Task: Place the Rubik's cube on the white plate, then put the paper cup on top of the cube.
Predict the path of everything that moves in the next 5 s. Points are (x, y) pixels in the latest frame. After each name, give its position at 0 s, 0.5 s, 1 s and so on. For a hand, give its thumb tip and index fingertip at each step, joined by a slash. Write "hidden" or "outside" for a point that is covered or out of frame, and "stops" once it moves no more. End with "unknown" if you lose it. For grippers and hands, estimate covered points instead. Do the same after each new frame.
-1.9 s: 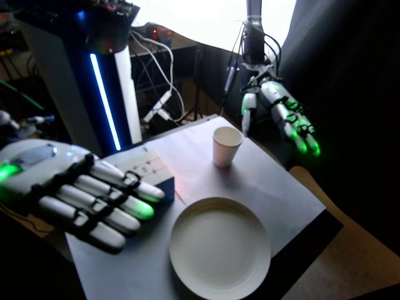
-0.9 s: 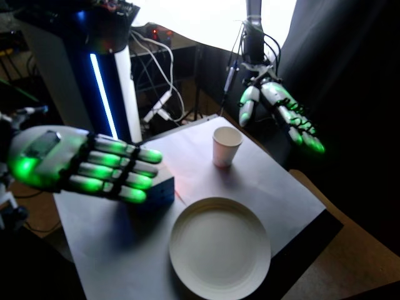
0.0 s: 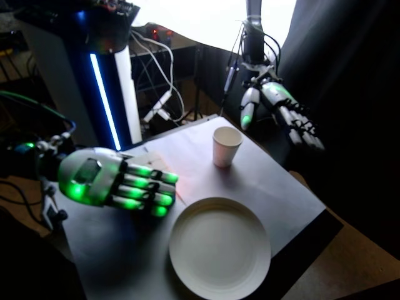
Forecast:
Rubik's cube: (147, 182) (146, 181) (171, 197) (197, 213) (218, 226) (223, 230) (226, 232) stops
left robot hand: (131, 157)/(177, 179) (133, 156)/(174, 181) (159, 170)/(202, 201) (184, 183)/(230, 221) (201, 193)/(252, 233) (181, 186)/(255, 216) (153, 173)/(232, 192) (122, 166)/(178, 179) (115, 175)/(152, 190) (116, 175)/(153, 189) (117, 175)/(156, 189)
right robot hand: (244, 129)/(299, 146) (247, 135)/(298, 149) (249, 135)/(300, 149) (250, 136)/(301, 148) (252, 136)/(303, 148) (254, 135)/(304, 146) (249, 129)/(301, 139) (231, 115)/(281, 123) (211, 114)/(253, 129) (215, 126)/(245, 151) (220, 128)/(237, 151)

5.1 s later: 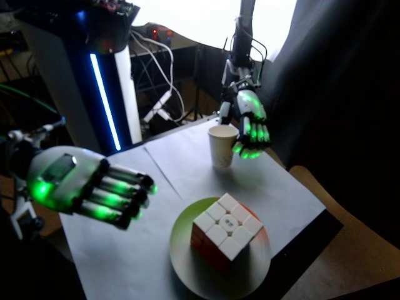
white paper cup: (223, 146) (223, 142) (224, 139) (228, 135) (234, 130) (247, 133) (253, 151) (257, 175) (255, 193) (253, 197) (260, 195)
right robot hand: (221, 127)/(236, 150) (221, 125)/(236, 147) (221, 122)/(236, 143) (225, 118)/(240, 138) (232, 112)/(250, 134) (244, 112)/(265, 139) (250, 127)/(273, 155) (255, 146)/(278, 180) (257, 164)/(277, 203) (258, 168)/(276, 211) (264, 166)/(284, 208)

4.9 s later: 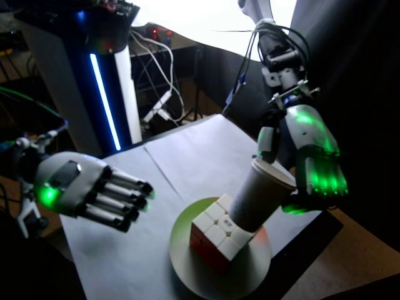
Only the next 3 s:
white paper cup: (260, 194) (259, 198) (257, 199) (241, 198) (229, 198) stops
left robot hand: (118, 180)/(153, 196) (118, 181)/(154, 196) (119, 181)/(157, 197) (118, 182)/(155, 198) (119, 182)/(157, 198) (121, 181)/(157, 198) (128, 171)/(158, 190)
right robot hand: (264, 165)/(284, 208) (262, 170)/(282, 210) (261, 172)/(279, 212) (263, 184)/(279, 217) (260, 189)/(284, 223) (257, 178)/(300, 216) (253, 145)/(324, 179)

